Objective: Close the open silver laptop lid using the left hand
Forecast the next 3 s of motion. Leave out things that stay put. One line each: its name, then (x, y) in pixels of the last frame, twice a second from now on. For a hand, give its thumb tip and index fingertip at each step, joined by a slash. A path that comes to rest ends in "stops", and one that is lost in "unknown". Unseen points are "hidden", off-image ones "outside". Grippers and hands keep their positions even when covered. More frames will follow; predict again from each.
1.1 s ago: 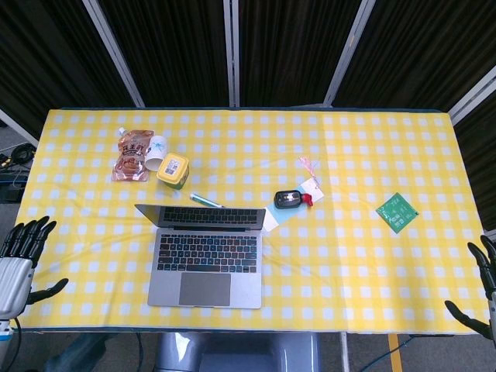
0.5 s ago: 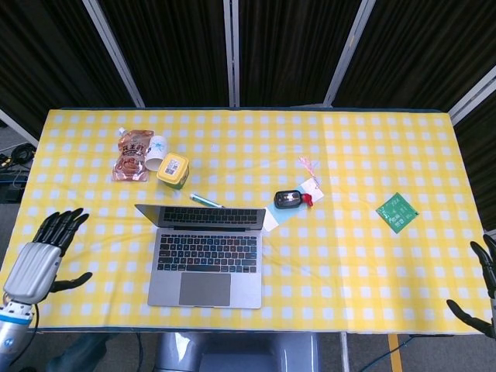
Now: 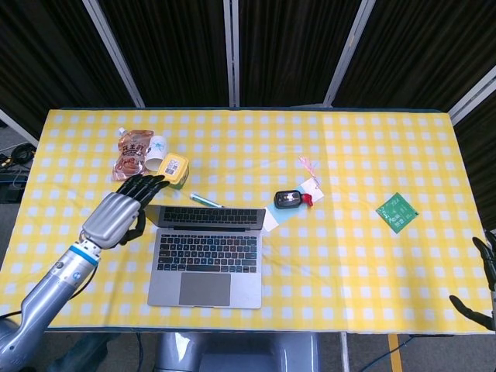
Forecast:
silver laptop: (204, 255) (204, 255) (205, 263) (205, 268) stops
left robot hand: (143, 212)/(169, 183) (171, 216)/(198, 183) (168, 244)/(195, 215) (166, 255)/(194, 239) (167, 288)/(190, 284) (172, 300)/(191, 301) (174, 301)/(191, 302)

